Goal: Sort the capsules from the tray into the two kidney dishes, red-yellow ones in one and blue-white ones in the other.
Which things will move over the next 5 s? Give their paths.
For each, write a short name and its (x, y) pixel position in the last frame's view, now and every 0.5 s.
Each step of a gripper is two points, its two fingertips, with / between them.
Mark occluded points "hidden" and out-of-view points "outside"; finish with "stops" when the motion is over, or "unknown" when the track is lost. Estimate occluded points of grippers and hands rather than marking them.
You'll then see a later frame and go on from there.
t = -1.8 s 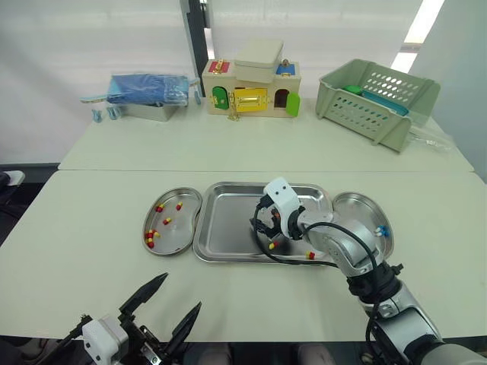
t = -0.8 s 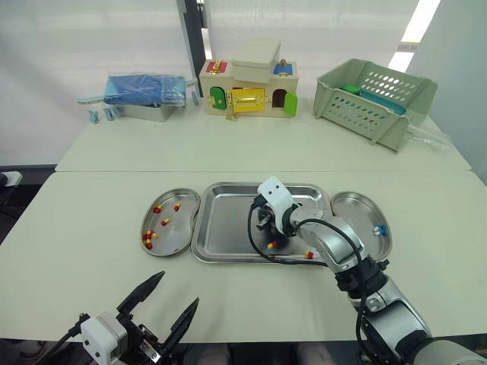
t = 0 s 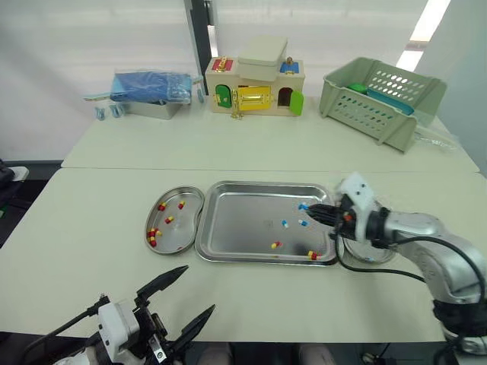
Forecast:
blue-white capsule: (307, 208) (348, 226) (372, 249) (371, 256) stops
left gripper: (189, 266)/(215, 305) (198, 268)/(220, 311) (202, 271)/(222, 315) (167, 264)/(190, 300) (132, 257)/(158, 286) (134, 242)/(157, 271) (210, 206)/(220, 240) (260, 218)/(267, 249) (272, 227)/(279, 250) (275, 236)/(278, 246) (273, 237)/(275, 241)
right gripper: (307, 212)/(309, 207) (346, 222)/(353, 215) (364, 232)/(382, 217) (371, 269)/(387, 241) (376, 298)/(386, 264) (364, 300)/(375, 265) (343, 296)/(356, 261) (334, 293)/(348, 259) (329, 292)/(344, 260) stops

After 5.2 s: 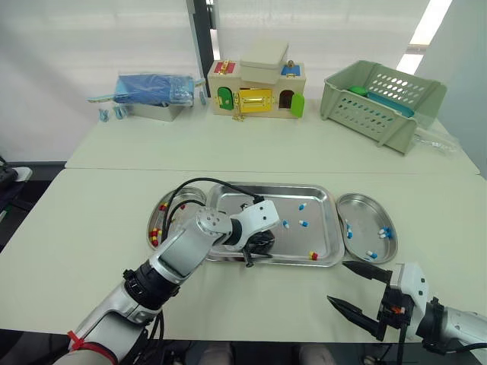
left gripper: (271, 235)/(273, 240) (212, 212)/(215, 215) (180, 209)/(186, 215) (168, 207)/(188, 226) (135, 230)/(157, 252) (102, 253)/(125, 278) (93, 267)/(116, 297) (155, 259)/(176, 295) (183, 268)/(207, 308) (183, 267)/(208, 306) (183, 265)/(208, 303)
right gripper: (327, 296)/(342, 263) (324, 308)/(336, 270) (322, 307)/(333, 268) (329, 304)/(339, 266) (358, 294)/(368, 260) (388, 284)/(397, 254) (411, 274)/(419, 247) (380, 256)/(389, 230) (305, 222)/(322, 201) (263, 227)/(291, 214) (279, 230)/(288, 221)

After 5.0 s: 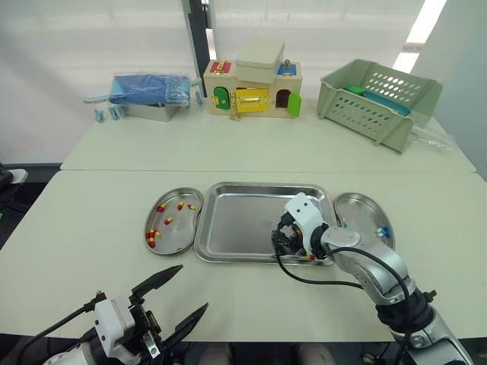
blue-white capsule: hidden hidden (308, 208) (371, 217) (358, 246) (358, 246) (358, 246) hidden hidden hidden hidden
left gripper: (183, 265)/(208, 303) (185, 267)/(210, 305) (188, 268)/(212, 307) (204, 264)/(224, 309) (204, 265)/(222, 310) (199, 266)/(219, 309) (195, 267)/(217, 308) (195, 268)/(217, 309) stops
right gripper: (279, 230)/(288, 221) (294, 221)/(299, 214) (308, 211)/(310, 207) (370, 219)/(373, 214) (364, 221)/(386, 206) (403, 218)/(430, 207) (406, 218)/(435, 208) (357, 222)/(382, 208) (307, 227)/(329, 208) (299, 233)/(317, 211) (294, 237)/(309, 216)

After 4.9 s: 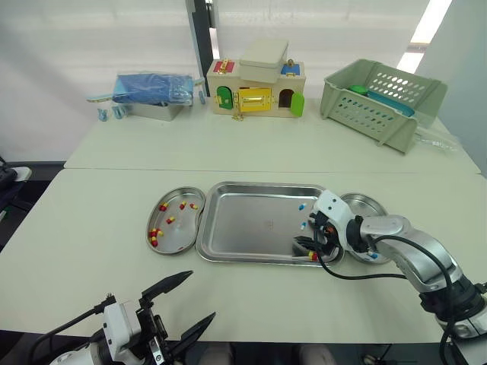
blue-white capsule: (303, 226) (303, 226) (304, 224) (355, 214) (371, 216) (371, 223) stops
left gripper: (193, 271)/(215, 312) (193, 271)/(216, 311) (195, 270)/(218, 310) (199, 268)/(221, 309) (202, 267)/(223, 310) (203, 265)/(224, 308) (168, 246)/(195, 280) (108, 241)/(141, 265) (43, 240)/(83, 255) (141, 228)/(163, 253) (239, 217)/(242, 251)
right gripper: (294, 238)/(310, 215) (298, 234)/(308, 220) (299, 230)/(305, 222) (351, 217)/(355, 210) (366, 218)/(372, 212) (364, 223)/(381, 208) (397, 237)/(414, 217) (412, 250)/(428, 228) (421, 262)/(436, 238) (401, 278)/(416, 252) (381, 295)/(397, 265)

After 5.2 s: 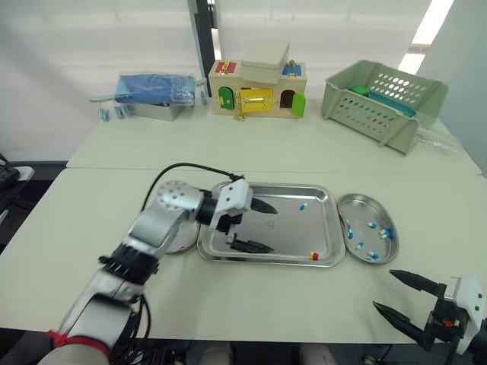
red-yellow capsule: (313, 255) (313, 255) (313, 255) (313, 255) (315, 253) (314, 252) (282, 243) (232, 227) (181, 212) (170, 222) (167, 238)
left gripper: (278, 212)/(274, 250) (313, 219)/(307, 242) (320, 237)/(315, 253) (318, 244)/(314, 259) (318, 248)/(316, 257) (316, 249)/(315, 254) (284, 240)/(284, 245) (233, 225)/(234, 230) (182, 210)/(184, 214) (166, 206)/(176, 216) (160, 206)/(179, 221)
right gripper: (373, 302)/(389, 271) (358, 304)/(377, 275) (354, 297)/(376, 268) (347, 291)/(370, 263) (344, 285)/(367, 259) (342, 286)/(365, 259) (340, 291)/(359, 261) (336, 295)/(352, 262) (332, 299)/(344, 264) (333, 301)/(344, 266) (335, 303)/(346, 268)

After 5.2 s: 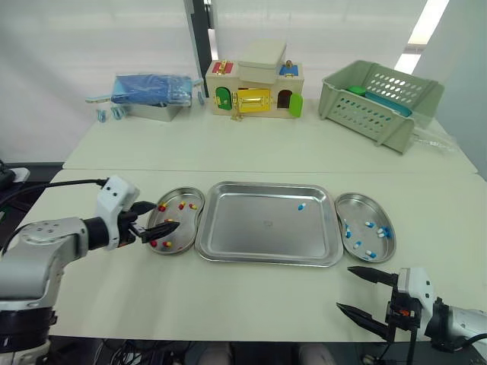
left gripper: (157, 205)/(180, 224) (73, 249)/(103, 269) (52, 268)/(83, 287) (98, 272)/(126, 300) (170, 279)/(194, 320) (185, 280)/(210, 322) (187, 280)/(213, 321) stops
right gripper: (336, 303)/(347, 268) (393, 282)/(406, 255) (415, 268)/(429, 245) (420, 261)/(434, 238) (424, 257)/(438, 232) (364, 234)/(381, 212) (301, 212)/(322, 195) (289, 212)/(312, 197) (286, 214)/(305, 198) (290, 212)/(302, 201) (295, 208)/(301, 202)

